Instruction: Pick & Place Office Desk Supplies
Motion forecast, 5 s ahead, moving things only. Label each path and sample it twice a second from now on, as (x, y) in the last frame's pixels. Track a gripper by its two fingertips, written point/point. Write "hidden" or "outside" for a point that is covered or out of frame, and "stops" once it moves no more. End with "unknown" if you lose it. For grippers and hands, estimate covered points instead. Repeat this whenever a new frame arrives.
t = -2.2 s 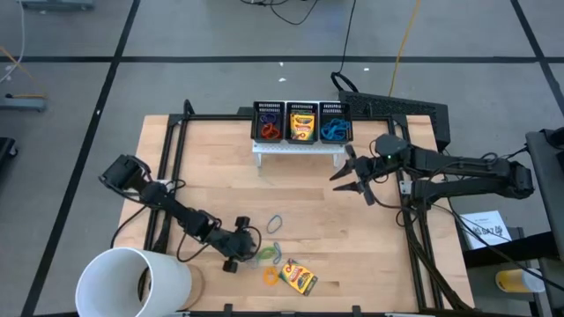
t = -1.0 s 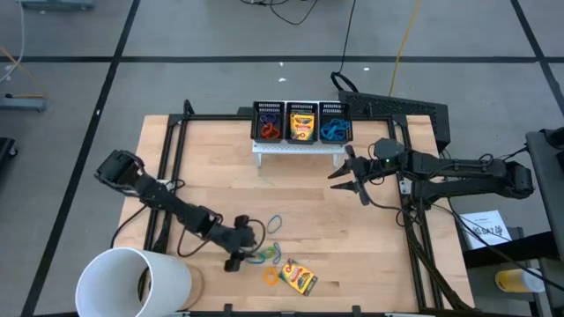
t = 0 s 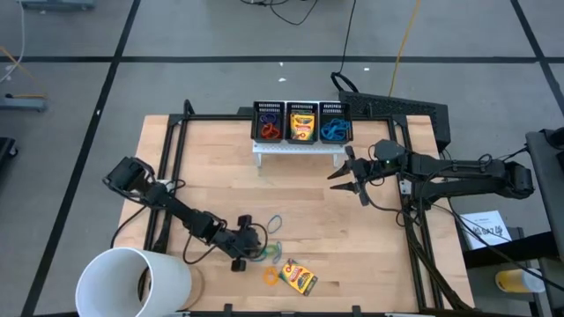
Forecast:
bright blue rubber band: (258, 255) (254, 244) (273, 224) (293, 203) (312, 183) (311, 183) (312, 183) (314, 181) (321, 158) (329, 134) (333, 124)
robot's left gripper: (256, 247)/(255, 254) (264, 241)/(264, 241) (282, 187)/(282, 187) (305, 175)/(305, 176) (312, 177)/(312, 178) (312, 178)/(312, 178) (312, 177)/(312, 179) (312, 180)/(313, 184) (299, 168)/(303, 184) (268, 154)/(273, 169) (250, 149)/(257, 161)
robot's right gripper: (330, 187)/(328, 179) (330, 187)/(328, 179) (330, 186)/(328, 179) (324, 183)/(322, 175) (318, 193)/(315, 182) (316, 191)/(313, 181) (315, 186)/(314, 184) (314, 182)/(314, 182) (317, 174)/(317, 174) (328, 144)/(328, 144) (331, 122)/(331, 122)

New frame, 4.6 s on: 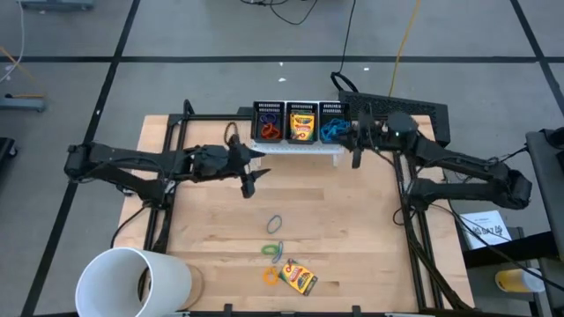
bright blue rubber band: (330, 129) (334, 122) (336, 117) (335, 114) stops
green rubber band: (270, 250) (270, 250) (270, 250) (270, 250) (270, 250) (270, 250) (271, 250) (272, 249) (272, 247) (270, 242) (270, 225)
robot's left gripper: (266, 155)/(271, 169) (249, 150)/(256, 162) (254, 155)/(261, 166) (254, 155)/(261, 165) (254, 155)/(261, 166) (269, 182)/(273, 194) (271, 222)/(269, 236) (268, 239)/(266, 253) (271, 241)/(271, 253) (269, 244)/(269, 246) (273, 216)/(274, 218)
robot's right gripper: (329, 137)/(329, 137) (332, 119)/(332, 119) (333, 119)/(336, 115) (331, 119)/(336, 112) (328, 144)/(325, 135) (351, 194)/(339, 186) (350, 203)/(339, 196) (348, 206)/(337, 198) (347, 206)/(336, 198) (344, 204)/(334, 195) (332, 194)/(325, 185)

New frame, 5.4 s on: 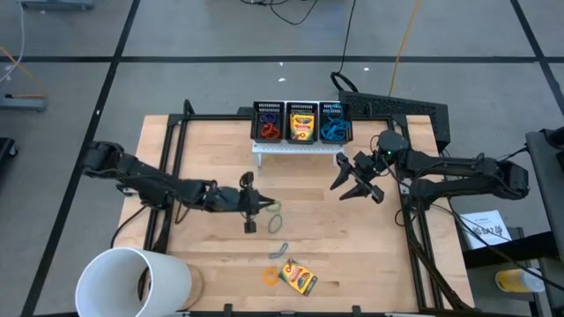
green rubber band: (272, 206) (263, 175) (261, 141) (264, 130) (262, 119) (265, 119) (265, 121) (262, 127) stops
robot's left gripper: (275, 203)/(275, 204) (264, 174)/(264, 174) (259, 136)/(260, 138) (264, 125)/(266, 127) (260, 113)/(262, 114) (263, 115)/(265, 116) (262, 114)/(266, 117) (271, 122)/(277, 129) (284, 192)/(282, 201) (276, 232)/(274, 242) (275, 225)/(275, 234)
robot's right gripper: (340, 198)/(331, 189) (344, 195)/(338, 185) (339, 184)/(337, 174) (343, 183)/(340, 172) (350, 184)/(347, 174) (350, 184)/(347, 173) (348, 182)/(346, 172) (346, 178)/(345, 167) stops

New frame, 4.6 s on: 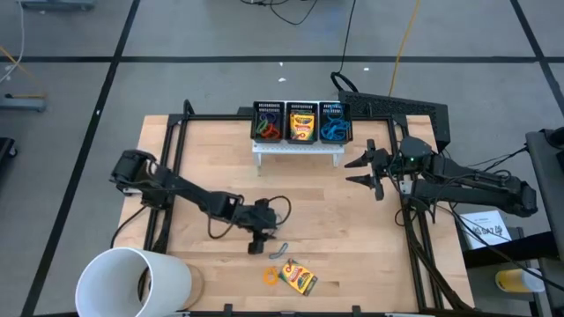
oval light blue rubber band: (275, 224) (275, 224) (276, 221) (277, 217) (294, 187) (316, 193) (321, 191) (321, 188) (321, 189) (321, 186) (323, 179)
robot's left gripper: (276, 230)/(275, 239) (274, 226)/(274, 235) (271, 232)/(271, 233) (274, 219)/(274, 219) (294, 192)/(294, 192) (314, 198)/(314, 198) (320, 197)/(320, 197) (319, 193)/(319, 194) (319, 192)/(319, 193) (319, 186)/(319, 190) (294, 162)/(295, 178)
robot's right gripper: (346, 178)/(345, 168) (346, 178)/(345, 168) (346, 178)/(345, 168) (346, 178)/(345, 168) (342, 180)/(340, 169) (332, 182)/(331, 171) (328, 194)/(325, 179) (323, 193)/(321, 183) (324, 190)/(324, 188) (326, 184)/(326, 184) (325, 174)/(325, 174)

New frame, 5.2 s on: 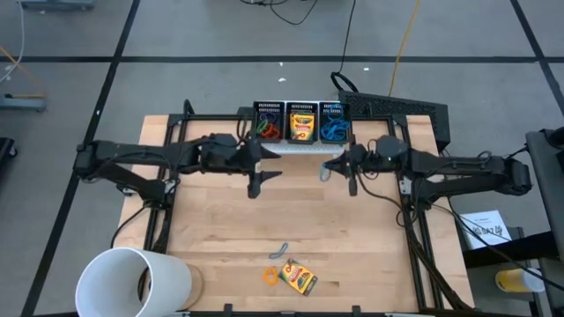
oval light blue rubber band: (325, 172) (327, 133) (331, 123) (331, 127) stops
robot's left gripper: (280, 156)/(282, 172) (268, 156)/(273, 168) (266, 156)/(272, 168) (267, 156)/(273, 168) (267, 156)/(273, 168) (268, 159)/(274, 170) (274, 189)/(276, 202) (276, 229)/(275, 242) (276, 249)/(275, 263) (273, 244)/(273, 256) (272, 248)/(272, 249)
robot's right gripper: (323, 166)/(323, 166) (327, 131)/(327, 131) (337, 115)/(338, 115) (334, 118)/(340, 112) (324, 132)/(328, 122) (320, 180)/(316, 168) (327, 209)/(320, 197) stops

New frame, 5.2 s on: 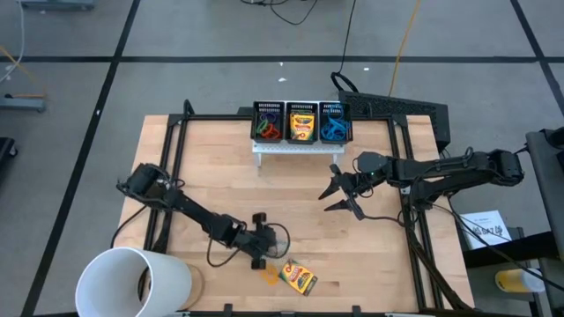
narrow light blue rubber band: (277, 247) (279, 219) (289, 205) (298, 196) (296, 192) (295, 191) (297, 194) (299, 193) stops
robot's left gripper: (274, 243)/(274, 243) (276, 212)/(276, 212) (291, 206)/(291, 206) (297, 191)/(297, 191) (298, 186)/(298, 186) stops
robot's right gripper: (324, 210)/(319, 200) (324, 209)/(319, 199) (324, 208)/(319, 199) (314, 196)/(311, 184) (305, 195)/(302, 183) (304, 198)/(302, 188) (304, 196)/(302, 189) (306, 203)/(302, 191) (305, 199)/(301, 189) (304, 196)/(302, 190) (302, 189)/(302, 189)

